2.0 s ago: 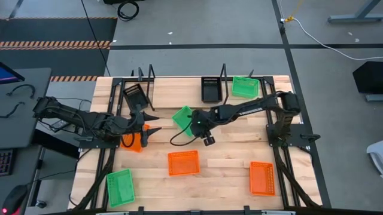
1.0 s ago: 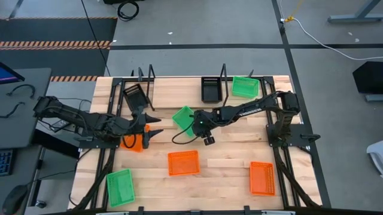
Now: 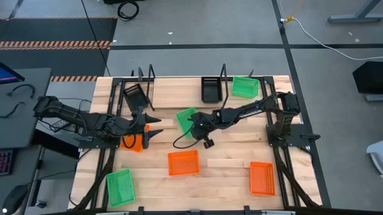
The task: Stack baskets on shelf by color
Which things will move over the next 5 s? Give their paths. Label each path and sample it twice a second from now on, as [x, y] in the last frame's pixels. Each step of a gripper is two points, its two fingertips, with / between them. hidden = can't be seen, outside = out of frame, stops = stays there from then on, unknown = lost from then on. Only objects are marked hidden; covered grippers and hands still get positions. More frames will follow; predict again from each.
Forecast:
green plastic basket: [189, 122] [180, 117] [184, 99] [186, 94] [187, 91] stops
robot's right gripper: [193, 136]/[193, 135] [182, 131]/[182, 131] [184, 108]/[184, 107] [185, 102]/[185, 102] [184, 102]/[184, 102] [184, 103]/[184, 102] [183, 104]/[184, 100] [178, 105]/[179, 100] [197, 90]/[198, 85] [229, 75]/[233, 71] [236, 74]/[240, 72]

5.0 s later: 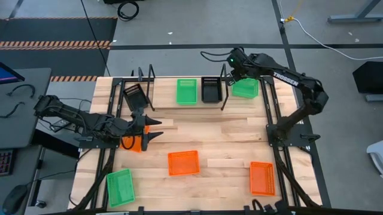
robot's right gripper: [236, 74]/[240, 72] [238, 85]/[242, 82] [244, 82]/[248, 79] [245, 73]/[249, 71] [245, 84]/[249, 83] [245, 80]/[249, 78] [242, 78]/[246, 76] [242, 81]/[244, 78] [248, 90]/[249, 89] [244, 81]/[245, 80] [245, 90]/[247, 87]

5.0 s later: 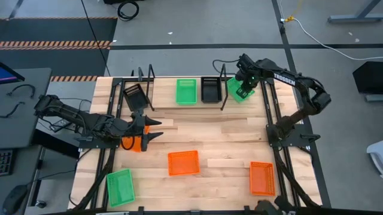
green plastic basket: [241, 88] [240, 90] [239, 90] [242, 90] [248, 92] [244, 88] [221, 84] [198, 80] [189, 78] [188, 79] [187, 81]
robot's right gripper: [245, 90]/[247, 87] [247, 98]/[248, 95] [248, 99]/[248, 96] [245, 102]/[245, 99] [246, 104]/[246, 103] [246, 93]/[246, 93] [227, 83]/[227, 82] [195, 94]/[195, 94] [189, 94]/[189, 94] stops

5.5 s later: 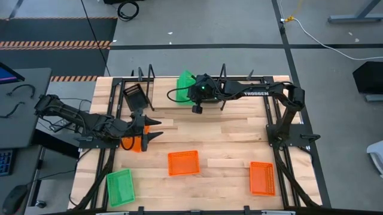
robot's right gripper: [187, 97]/[188, 94] [188, 96]/[188, 94] [187, 97]/[187, 96] [186, 98]/[186, 97] [184, 98]/[184, 98] [184, 100]/[184, 99] [183, 99]/[184, 94] [182, 99]/[183, 93] [186, 102]/[187, 96] [194, 115]/[195, 108] [197, 123]/[197, 116]

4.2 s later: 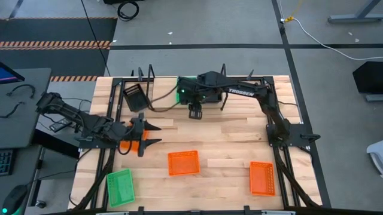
green plastic basket: [120, 188] [120, 188] [120, 188] [120, 188] [120, 188] [120, 188] [120, 188] [121, 187] [122, 185] [130, 170] [156, 133]
robot's left gripper: [161, 130]/[162, 140] [161, 130]/[162, 140] [160, 128]/[161, 139] [166, 130]/[167, 141] [152, 146]/[155, 156] [134, 181]/[140, 189] [132, 200]/[136, 206] [124, 200]/[128, 209] [125, 196]/[127, 203] [133, 184]/[133, 184] [166, 148]/[166, 148]
robot's right gripper: [191, 107]/[192, 101] [196, 117]/[197, 110] [194, 121]/[195, 115] [202, 123]/[202, 118] [207, 131]/[207, 126] [205, 131]/[205, 125] [204, 125]/[204, 119] [204, 127]/[204, 122] [204, 128]/[204, 122] stops

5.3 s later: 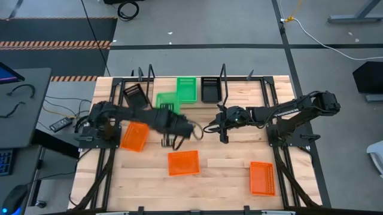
green plastic basket: [168, 106] [181, 86] [187, 82] [187, 82] [185, 84] stops
robot's left gripper: [170, 123]/[170, 123] [181, 102]/[181, 102] [186, 93]/[186, 93] [186, 96]/[186, 96] [184, 95]/[184, 96] [183, 91]/[184, 99] [172, 93]/[173, 99] [178, 118]/[178, 124] [192, 104]/[194, 111] [208, 85]/[210, 92] [227, 68]/[228, 74]
robot's right gripper: [209, 130]/[209, 125] [209, 131]/[209, 126] [209, 130]/[210, 125] [210, 132]/[210, 127] [210, 132]/[210, 127] [210, 133]/[211, 128] [210, 133]/[210, 129] [209, 134]/[209, 129] [209, 138]/[208, 133] stops

